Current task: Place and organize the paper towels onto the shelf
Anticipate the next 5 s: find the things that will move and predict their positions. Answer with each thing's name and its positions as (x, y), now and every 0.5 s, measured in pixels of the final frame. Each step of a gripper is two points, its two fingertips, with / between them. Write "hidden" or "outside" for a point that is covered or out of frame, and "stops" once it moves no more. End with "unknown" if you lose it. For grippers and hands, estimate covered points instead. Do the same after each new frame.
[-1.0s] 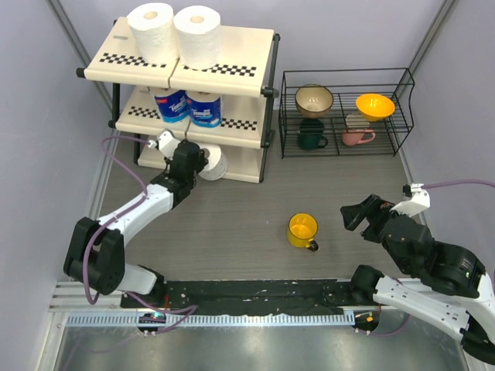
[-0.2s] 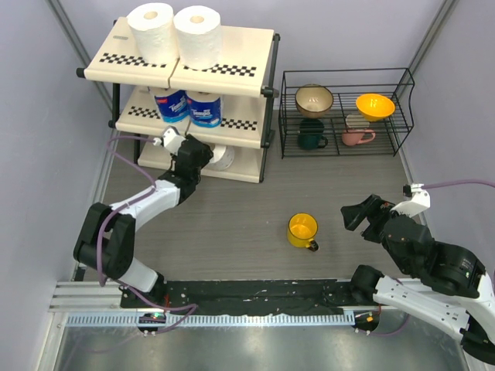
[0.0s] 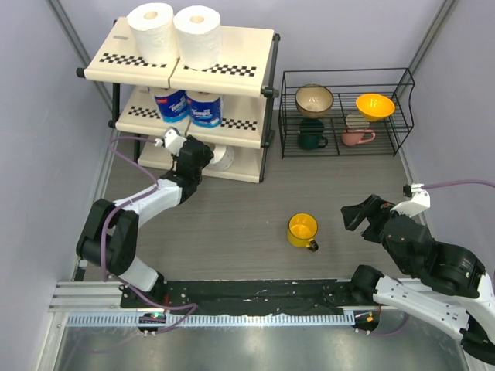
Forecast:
white dotted paper towel roll: (217, 154) (213, 153) (212, 155) (212, 156) (211, 156) (211, 156) (211, 156) (212, 154) (213, 150) (214, 144) (214, 144)
robot's left gripper: (199, 154)/(206, 147) (195, 153)/(202, 146) (191, 160)/(207, 143) (187, 157)/(202, 140) (165, 178)/(181, 159) (149, 207)/(168, 190) (147, 213)/(166, 196) (144, 217)/(163, 200) stops
robot's right gripper: (343, 208)/(368, 216) (344, 208)/(368, 216) (344, 208)/(369, 216) (344, 208)/(369, 216) (295, 195)/(324, 196) (225, 184)/(251, 179) (194, 181)/(218, 174) (189, 172)/(213, 166) (188, 167)/(211, 160) (191, 157)/(213, 150) (203, 177)/(226, 167)

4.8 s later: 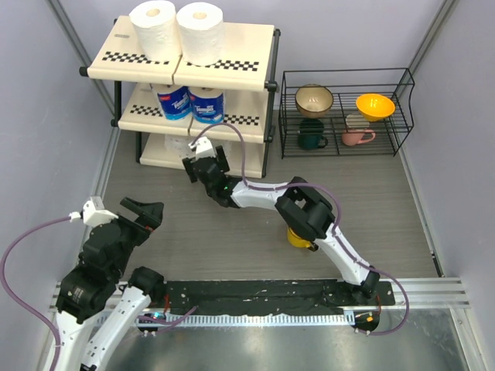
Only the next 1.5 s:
robot's right gripper: (194, 165)/(216, 157) (218, 162)/(248, 155) (296, 178)/(327, 179) (342, 186)/(367, 194)

